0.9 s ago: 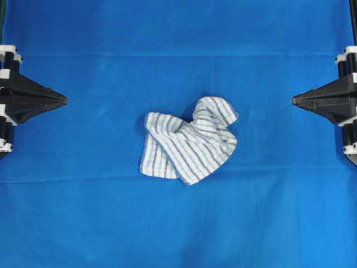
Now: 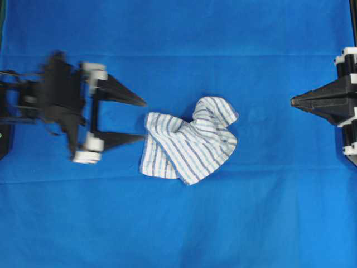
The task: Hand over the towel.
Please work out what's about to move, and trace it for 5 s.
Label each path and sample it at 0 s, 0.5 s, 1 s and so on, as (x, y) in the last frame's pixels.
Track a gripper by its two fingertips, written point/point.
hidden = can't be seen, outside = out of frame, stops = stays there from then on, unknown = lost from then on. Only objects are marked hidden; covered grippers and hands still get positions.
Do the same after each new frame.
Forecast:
blue-striped white towel: (190, 142) (190, 142) (191, 141) (193, 137) (197, 108) (200, 92) (196, 93) (188, 95) (172, 96) (173, 96) (185, 97)
robot's left gripper: (146, 99)/(144, 136) (179, 124)/(181, 161) (179, 138)/(179, 167) (184, 145)/(184, 151) (186, 100)/(185, 108) (185, 83)/(185, 90) (185, 83)/(185, 90) (185, 84)/(185, 92) (185, 89)/(185, 97) (186, 90)/(186, 98) (185, 78)/(185, 107)
robot's right gripper: (289, 117)/(287, 104) (282, 120)/(281, 107) (281, 121)/(280, 108) (281, 121)/(280, 108) (281, 121)/(279, 109) (280, 122)/(279, 109) (265, 137)/(262, 92) (204, 129)/(204, 82) (159, 131)/(160, 85) (160, 117)/(161, 100) (180, 117)/(181, 100)

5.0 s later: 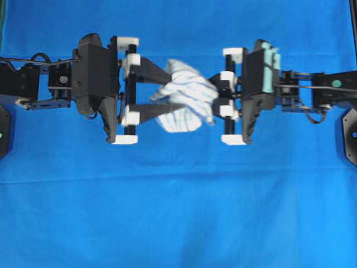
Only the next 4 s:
blue-striped white towel: (185, 97) (189, 99) (194, 102) (197, 104) (188, 106) (179, 109) (171, 111) stops
robot's left gripper: (186, 81)/(186, 105) (143, 62)/(143, 116) (132, 58)/(132, 114) stops
robot's right gripper: (178, 117)/(178, 100) (220, 119)/(220, 102) (224, 120)/(224, 103) (200, 125)/(200, 111) (189, 132)/(190, 118) (187, 143)/(190, 108) (187, 131)/(190, 92) (220, 116)/(222, 68) (222, 115)/(224, 67)

